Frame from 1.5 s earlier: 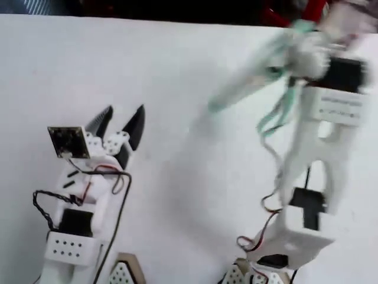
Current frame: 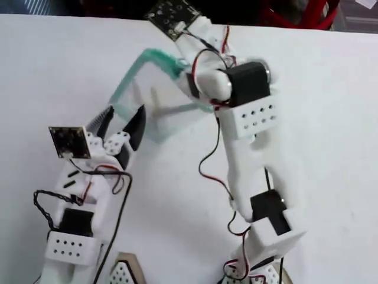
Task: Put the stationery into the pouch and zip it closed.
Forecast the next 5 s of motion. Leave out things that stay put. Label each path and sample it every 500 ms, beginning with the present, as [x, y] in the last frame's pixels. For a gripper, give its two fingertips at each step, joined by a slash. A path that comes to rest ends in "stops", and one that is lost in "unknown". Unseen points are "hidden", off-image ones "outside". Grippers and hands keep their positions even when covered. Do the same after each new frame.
translucent pouch with teal zipper: [165, 96] [174, 105] [183, 113] [193, 122] [207, 131] [206, 133] [195, 141] [180, 118] [188, 111] [173, 108] [173, 103]
left gripper: [112, 105]/[144, 104] [112, 105]/[144, 103] [111, 104]/[143, 102] [111, 103]/[143, 101] [116, 99]/[149, 107] [90, 85]/[130, 88] [110, 88]/[147, 102] [137, 105]/[171, 120] [146, 113]/[180, 128] [167, 133]/[200, 152] [165, 124]/[194, 142]
right gripper: [180, 79]/[185, 75] [181, 90]/[186, 85] [182, 102]/[186, 96] [183, 113]/[186, 107] [191, 127]/[193, 121] [192, 130]/[193, 124] [191, 130]/[194, 123] [186, 107]/[191, 101] [185, 96]/[191, 91] [184, 95]/[191, 94] [180, 98]/[187, 97]

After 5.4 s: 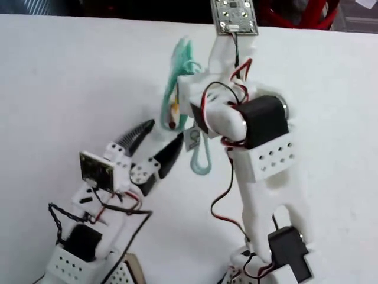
translucent pouch with teal zipper: [175, 102] [173, 106] [171, 110] [168, 111] [164, 112] [164, 114] [166, 117] [168, 118] [159, 112] [159, 118] [159, 118]
left gripper: [154, 120]/[183, 132] [154, 117]/[180, 126] [155, 115]/[178, 120] [156, 118]/[178, 127] [157, 120]/[179, 133] [158, 121]/[179, 135] [159, 120]/[177, 131] [158, 117]/[174, 125] [141, 113]/[158, 120] [135, 110]/[151, 117] [136, 110]/[151, 117]
right gripper: [183, 97]/[190, 98] [185, 98]/[192, 99] [187, 98]/[194, 100] [179, 102]/[186, 102] [171, 106]/[178, 105] [168, 109]/[175, 107] [173, 111]/[180, 108] [175, 109]/[183, 105] [158, 109]/[184, 92] [145, 122]/[169, 104] [141, 116]/[167, 101]

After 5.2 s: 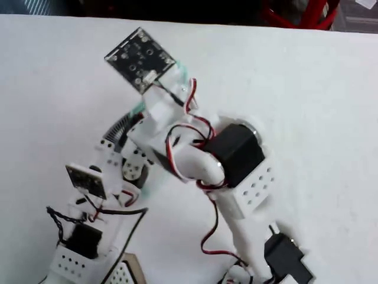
translucent pouch with teal zipper: [159, 118] [159, 118] [159, 119] [158, 118] [158, 117] [158, 119] [159, 123] [160, 127] stops
left gripper: [136, 111]/[151, 117] [136, 111]/[151, 117] [135, 111]/[151, 117] [135, 110]/[151, 117] [136, 111]/[153, 119] [137, 113]/[157, 122] [141, 117]/[164, 128] [144, 120]/[170, 134] [143, 119]/[168, 133] stops
right gripper: [140, 114]/[167, 99] [141, 112]/[165, 99] [140, 112]/[159, 102] [142, 109]/[151, 103] [142, 106]/[149, 102] [145, 106]/[151, 102] [153, 105]/[159, 100] [159, 106]/[165, 102] [160, 116]/[166, 111] [161, 112]/[167, 107] [159, 111]/[165, 106]

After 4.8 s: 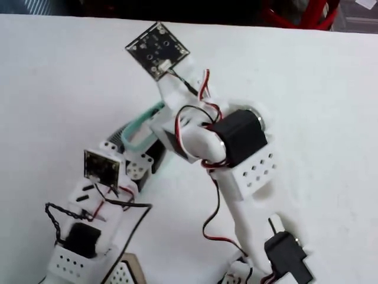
translucent pouch with teal zipper: [160, 127] [160, 128] [157, 125] [152, 126] [150, 127] [148, 127] [148, 127] [149, 126] [152, 125] [155, 123] [156, 123]
left gripper: [141, 119]/[166, 132] [137, 119]/[164, 130] [135, 118]/[162, 129] [135, 117]/[159, 123] [135, 117]/[158, 121] [133, 116]/[155, 121] [134, 116]/[154, 120] [136, 116]/[156, 119] [139, 117]/[156, 119] [141, 119]/[157, 119] [144, 120]/[158, 121]
right gripper: [162, 109]/[168, 105] [150, 111]/[157, 105] [140, 109]/[154, 98] [155, 87]/[175, 76] [160, 92]/[180, 80] [156, 105]/[172, 92] [157, 103]/[173, 91] [160, 109]/[175, 99] [156, 138]/[166, 129] [153, 168]/[158, 160] [149, 176]/[155, 170]

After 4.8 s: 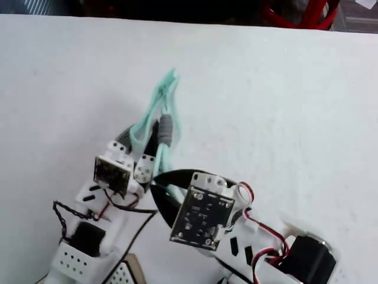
translucent pouch with teal zipper: [157, 122] [156, 125] [155, 127] [155, 127] [154, 125] [154, 123] [158, 122] [166, 121] [174, 120] [175, 121] [172, 122]
left gripper: [143, 120]/[157, 120] [145, 122]/[158, 122] [147, 124]/[160, 125] [147, 124]/[160, 126] [144, 122]/[158, 125] [141, 120]/[156, 123] [133, 116]/[152, 120] [122, 111]/[148, 116] [111, 106]/[144, 113] [109, 106]/[144, 114] [113, 108]/[147, 118]
right gripper: [151, 185]/[154, 179] [147, 162]/[157, 156] [142, 139]/[160, 134] [141, 125]/[161, 121] [144, 125]/[159, 122] [148, 125]/[157, 123] [154, 124]/[161, 121] [163, 122]/[169, 118] [172, 120]/[177, 114] [174, 121]/[178, 115] [170, 124]/[174, 117]

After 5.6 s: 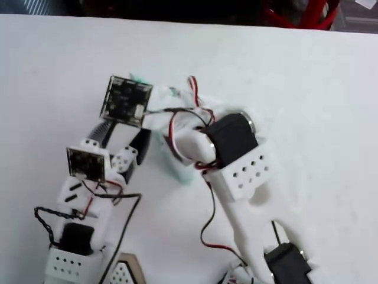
translucent pouch with teal zipper: [168, 123] [170, 132] [173, 144] [174, 152] [173, 161] [173, 165] [173, 163] [173, 161] [171, 153] [163, 134] [146, 115]
left gripper: [119, 111]/[150, 122] [118, 112]/[150, 124] [117, 112]/[151, 126] [113, 119]/[146, 138] [102, 121]/[138, 143] [102, 126]/[137, 150] [118, 137]/[148, 161] [134, 148]/[158, 171] [145, 153]/[163, 173] [144, 146]/[157, 156] [129, 129]/[146, 127]
right gripper: [165, 127]/[169, 121] [177, 138]/[180, 131] [192, 152]/[194, 145] [192, 160]/[193, 153] [192, 163]/[191, 156] [192, 164]/[190, 157] [192, 161]/[191, 154] [192, 158]/[191, 151] [188, 154]/[189, 141] [179, 146]/[191, 119] [174, 131]/[213, 96]

